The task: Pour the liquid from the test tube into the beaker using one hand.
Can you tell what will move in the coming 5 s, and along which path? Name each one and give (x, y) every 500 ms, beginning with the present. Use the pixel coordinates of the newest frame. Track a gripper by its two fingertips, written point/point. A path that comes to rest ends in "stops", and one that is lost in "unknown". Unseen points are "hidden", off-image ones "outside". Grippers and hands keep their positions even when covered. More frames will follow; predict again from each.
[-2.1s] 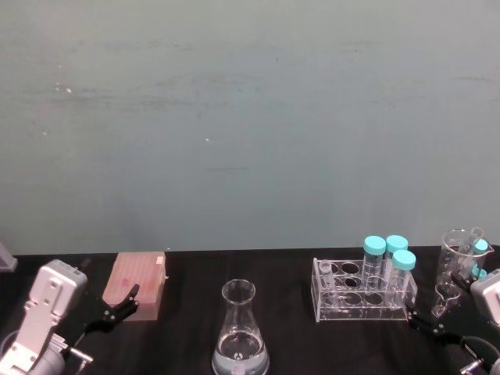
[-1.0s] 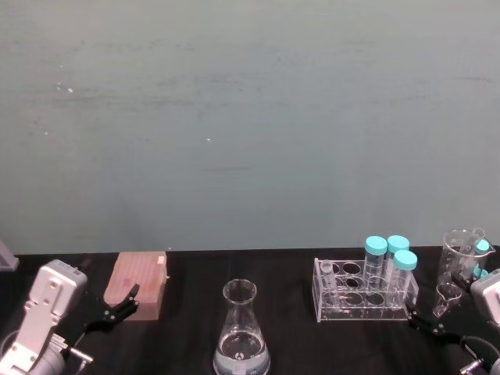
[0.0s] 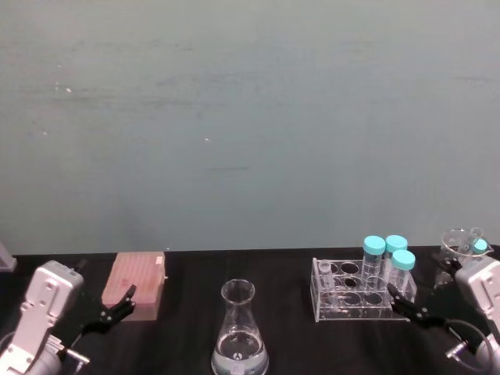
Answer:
right gripper: (389, 285)/(434, 255) (365, 278)/(404, 244) (346, 276)/(386, 238) (337, 275)/(369, 238) (325, 279)/(354, 242) (318, 284)/(347, 247) (315, 284)/(343, 248) (312, 285)/(340, 248) (312, 284)/(340, 247) (313, 283)/(341, 246) (315, 277)/(337, 251)

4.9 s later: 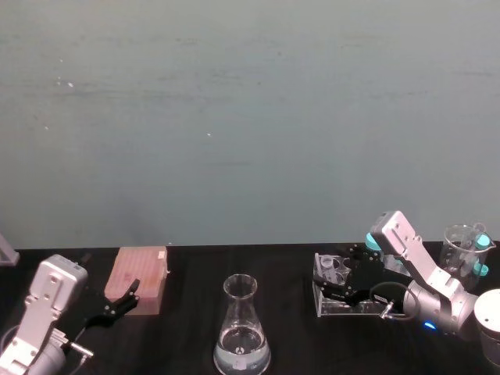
clear uncapped test tube: (330, 283) (331, 281) (333, 278) (333, 269) (335, 243) (332, 233) (319, 234) (304, 238) (294, 241) (282, 245) (274, 246)
right gripper: (314, 278)/(337, 250) (318, 272)/(334, 256) (321, 270)/(334, 259) (322, 260)/(335, 252) (324, 235)/(339, 228) (318, 224)/(333, 216) (302, 227)/(316, 217) (284, 233)/(294, 220) (274, 241)/(281, 226) (268, 250)/(267, 233) (262, 254)/(259, 236)

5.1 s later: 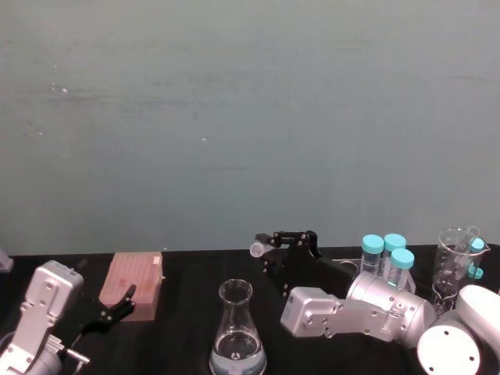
clear uncapped test tube: (273, 246) (268, 249) (263, 250) (260, 250) (257, 250) (259, 248) (260, 249) (261, 246) (260, 243) stops
right gripper: (262, 255)/(258, 237) (257, 259)/(252, 242) (254, 261)/(249, 246) (253, 261)/(248, 247) (252, 262)/(247, 248) (253, 260)/(247, 248) (255, 261)/(248, 250) (257, 258)/(249, 247) (257, 255)/(248, 245) stops

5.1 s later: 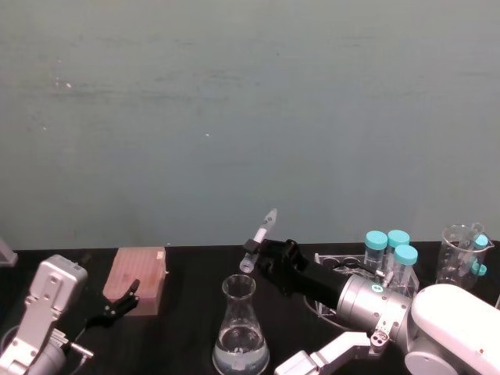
clear uncapped test tube: (259, 241) (274, 233) (335, 208) (352, 210) (343, 222) (337, 236) (333, 247) (332, 254) (332, 260) (332, 266) (331, 272)
right gripper: (255, 254)/(246, 245) (270, 243)/(263, 228) (318, 200)/(329, 187) (341, 202)/(356, 195) (333, 213)/(349, 207) (327, 227)/(343, 221) (322, 240)/(338, 233) (321, 247)/(336, 240) (321, 253)/(336, 246) (320, 257)/(335, 246) (317, 260)/(332, 242)

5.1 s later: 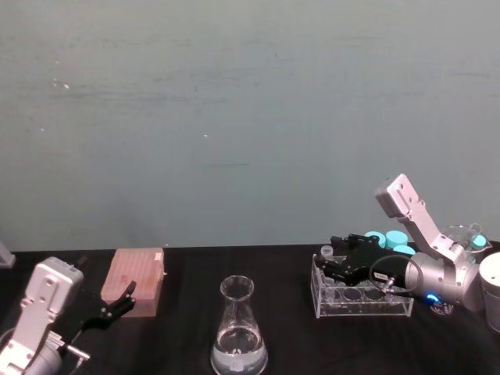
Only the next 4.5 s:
right gripper: (316, 261)/(332, 241) (311, 267)/(338, 235) stops

